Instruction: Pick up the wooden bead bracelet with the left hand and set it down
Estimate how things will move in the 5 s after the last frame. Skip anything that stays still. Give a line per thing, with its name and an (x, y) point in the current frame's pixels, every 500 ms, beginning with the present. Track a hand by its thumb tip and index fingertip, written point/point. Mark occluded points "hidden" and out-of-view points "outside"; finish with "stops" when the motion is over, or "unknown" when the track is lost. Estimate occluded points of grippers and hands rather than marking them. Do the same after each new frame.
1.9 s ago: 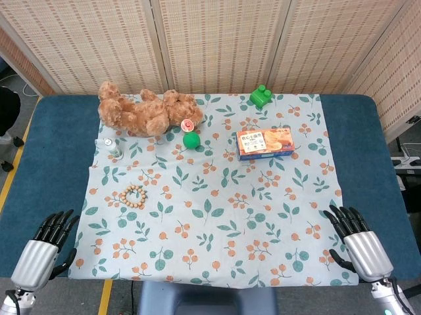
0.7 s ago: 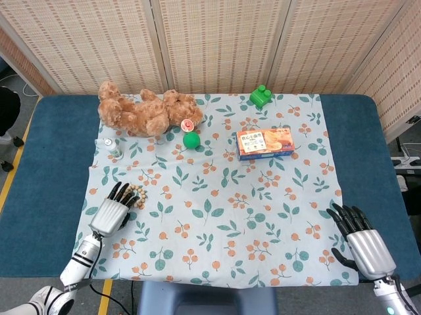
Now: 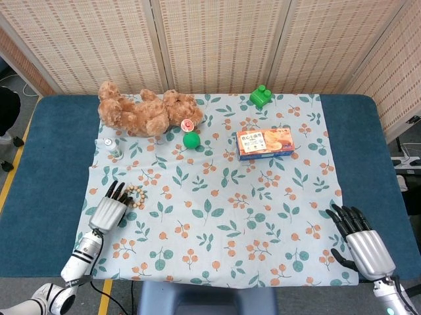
wooden bead bracelet: (134, 196) (132, 196) (131, 198) hidden (122, 190) (113, 186) (116, 172) (115, 163) (115, 163) (114, 166) (114, 169)
left robot hand: (126, 210)/(132, 198) (130, 207)/(134, 198) (131, 202)/(135, 195) (130, 195)/(133, 186) (123, 184)/(127, 175) (112, 176)/(115, 178) (112, 163)/(117, 167) (109, 156)/(116, 159) (103, 155)/(117, 158) (100, 158)/(115, 162) (109, 163)/(117, 166)

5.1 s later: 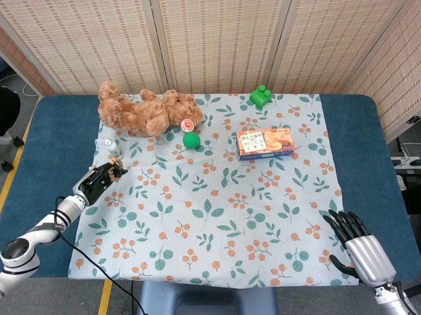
wooden bead bracelet: (114, 169) (115, 169) (116, 170) (119, 171) (122, 173) (122, 175) stops
left robot hand: (111, 164)/(118, 166) (113, 164)/(118, 166) (111, 166)/(118, 167) (113, 167)/(121, 168) (113, 166)/(124, 169) (110, 166)/(124, 170) (116, 169)/(123, 172) (118, 172)/(123, 174) (119, 175)/(124, 175) (118, 177)/(124, 175) (114, 173)/(124, 175)

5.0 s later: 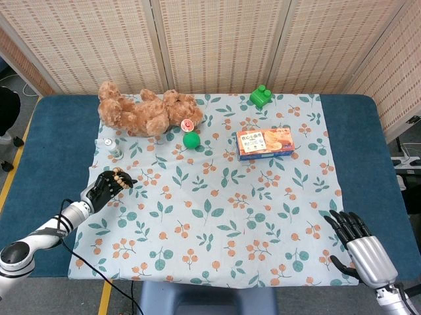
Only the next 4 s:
wooden bead bracelet: (121, 178) (124, 180) (129, 182) (131, 181) (129, 183) (129, 186) (129, 187) (138, 198) (146, 210)
left robot hand: (114, 173)/(124, 175) (117, 175)/(128, 177) (125, 177)/(137, 178) (127, 176)/(140, 177) (125, 179)/(135, 181) (125, 181)/(134, 185) (125, 187)/(138, 187) (129, 201)/(142, 201) (136, 211)/(146, 195)

